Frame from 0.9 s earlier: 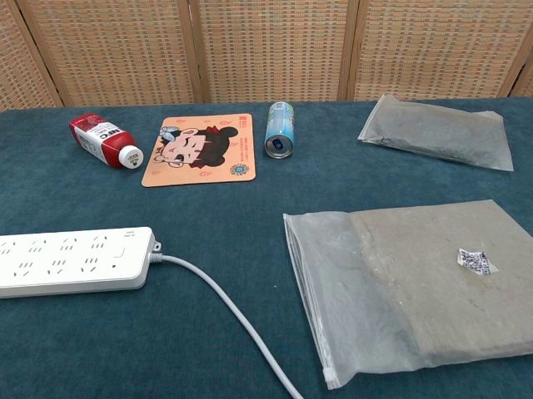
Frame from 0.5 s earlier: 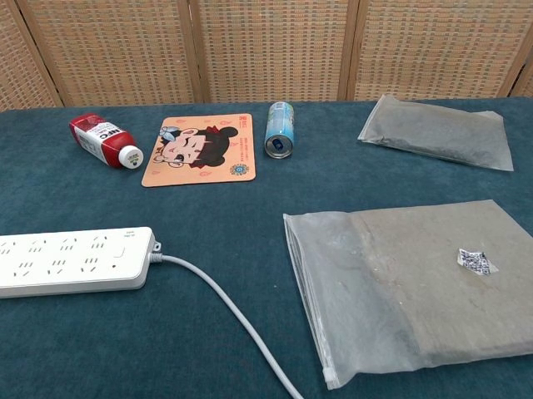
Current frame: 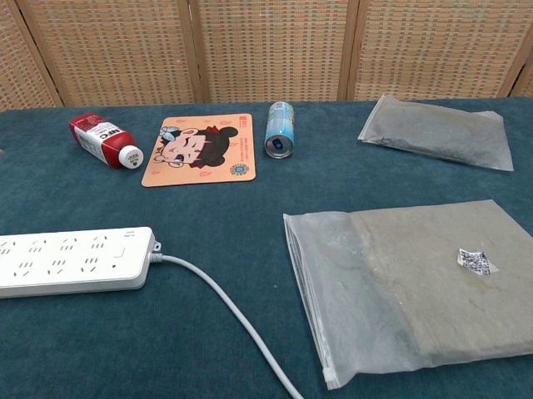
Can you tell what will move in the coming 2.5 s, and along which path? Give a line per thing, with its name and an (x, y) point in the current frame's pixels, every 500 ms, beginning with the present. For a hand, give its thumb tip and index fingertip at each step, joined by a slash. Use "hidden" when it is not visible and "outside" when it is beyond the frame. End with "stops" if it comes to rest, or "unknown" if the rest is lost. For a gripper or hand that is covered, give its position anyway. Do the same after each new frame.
left robot hand: outside (19, 225)/(80, 219) (65, 242)/(113, 245) (67, 237)/(114, 240) (52, 210)/(103, 212) (42, 195)/(97, 195)

